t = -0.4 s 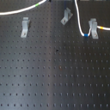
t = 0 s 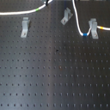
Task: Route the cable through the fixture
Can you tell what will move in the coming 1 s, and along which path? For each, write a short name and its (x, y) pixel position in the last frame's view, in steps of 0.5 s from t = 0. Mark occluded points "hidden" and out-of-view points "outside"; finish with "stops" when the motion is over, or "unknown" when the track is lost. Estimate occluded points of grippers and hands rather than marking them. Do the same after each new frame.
white cable with colored bands: (57, 16) (55, 15) (54, 14)

